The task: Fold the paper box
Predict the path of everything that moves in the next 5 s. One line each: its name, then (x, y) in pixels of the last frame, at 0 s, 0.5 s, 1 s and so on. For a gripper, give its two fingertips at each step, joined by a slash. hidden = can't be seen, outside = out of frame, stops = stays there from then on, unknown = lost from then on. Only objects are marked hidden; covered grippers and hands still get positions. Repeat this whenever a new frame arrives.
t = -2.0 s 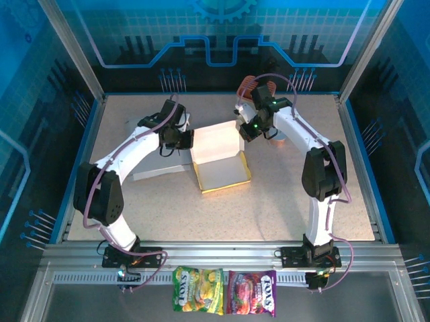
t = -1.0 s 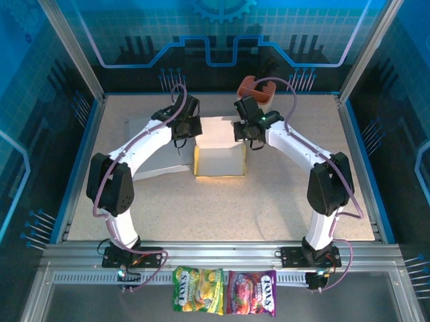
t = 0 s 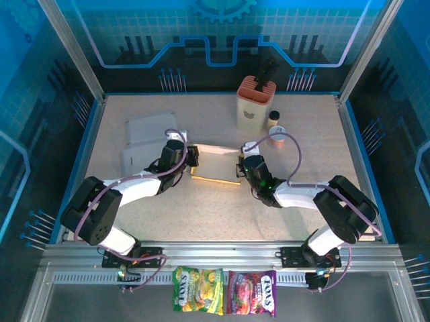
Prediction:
yellow paper box: (217, 164) (221, 169) (223, 176) (226, 177) (227, 177) (229, 176) (231, 175) stops
robot's left gripper: (196, 148)/(196, 148) (199, 155)/(199, 155) (202, 159)/(202, 159) (203, 160)/(203, 160) (204, 161)/(204, 161) (205, 161)/(205, 161) (204, 167)/(205, 167) (195, 177)/(205, 176) (184, 160)/(199, 155) (202, 160)/(213, 157) (210, 164)/(216, 163)
robot's right gripper: (243, 155)/(243, 155) (236, 161)/(246, 159) (230, 183)/(249, 179) (236, 188)/(253, 187) (260, 148)/(271, 156) (249, 164)/(258, 172) (248, 176)/(254, 180) (251, 182)/(257, 186) (251, 182)/(262, 187) (252, 182)/(260, 184) (252, 182)/(258, 183)

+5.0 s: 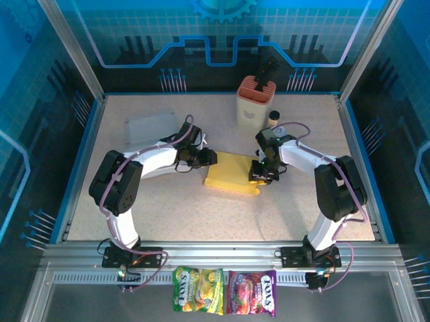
robot's left gripper: (210, 164)/(216, 163) (211, 167)/(215, 166) (208, 179)/(213, 178) (207, 165)/(215, 164) (200, 178)/(207, 176) (206, 180)/(210, 179) (209, 180)/(210, 180) (208, 180)/(208, 180) (206, 180)/(206, 180) (201, 174)/(206, 174) (220, 178)/(226, 196)
robot's right gripper: (252, 182)/(258, 183) (254, 182)/(257, 183) (253, 184)/(258, 185) (254, 184)/(258, 185) (254, 184)/(258, 185) (253, 184)/(258, 185) (254, 173)/(268, 178) (250, 168)/(262, 174) (243, 168)/(251, 174) (244, 168)/(247, 173) (254, 170)/(256, 177)

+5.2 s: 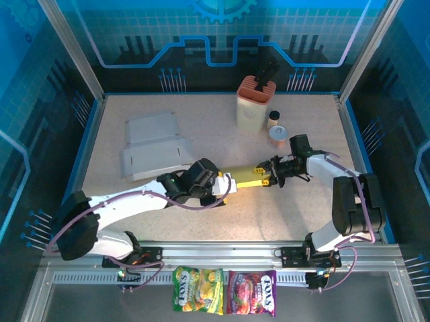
yellow paper box: (235, 178) (240, 181) (240, 182) (233, 187) (229, 188) stops
robot's left gripper: (221, 180)/(224, 198) (227, 179)/(227, 187) (229, 180)/(230, 185) (218, 190)/(219, 194) (219, 186)/(221, 193) stops
robot's right gripper: (254, 173)/(256, 180) (255, 176)/(257, 184) (266, 163)/(269, 179) (277, 163)/(284, 176) (254, 176)/(263, 186) (252, 173)/(258, 180) (254, 173)/(262, 181) (253, 176)/(261, 184) (254, 178)/(259, 183) (254, 178)/(260, 184) (256, 177)/(263, 183)

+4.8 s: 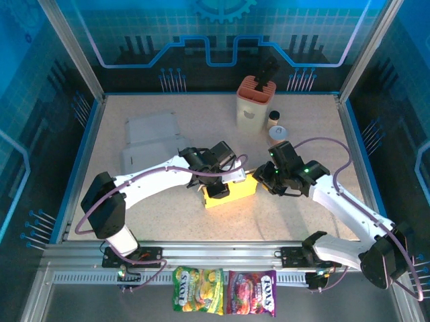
robot's left gripper: (222, 185)/(224, 193) (222, 185)/(224, 193) (222, 184)/(225, 194) (221, 185)/(224, 193) (215, 181)/(219, 191) (207, 182)/(210, 189) (207, 188)/(209, 192) (207, 187)/(211, 195) (213, 187)/(217, 197) (219, 186)/(225, 198) (222, 187)/(225, 195)

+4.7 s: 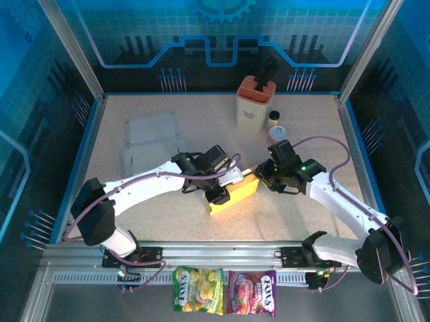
robot's left gripper: (221, 188)/(226, 198) (222, 187)/(224, 194) (217, 184)/(219, 192) (216, 185)/(218, 194) (217, 185)/(218, 194) (216, 185)/(218, 194) (217, 185)/(219, 194) (217, 185)/(219, 193) (217, 184)/(219, 192) (215, 175)/(220, 186) (198, 168)/(202, 172)
robot's right gripper: (257, 175)/(263, 181) (259, 170)/(267, 176) (259, 165)/(267, 166) (250, 174)/(258, 172) (251, 177)/(258, 175) (255, 179)/(258, 178) stops

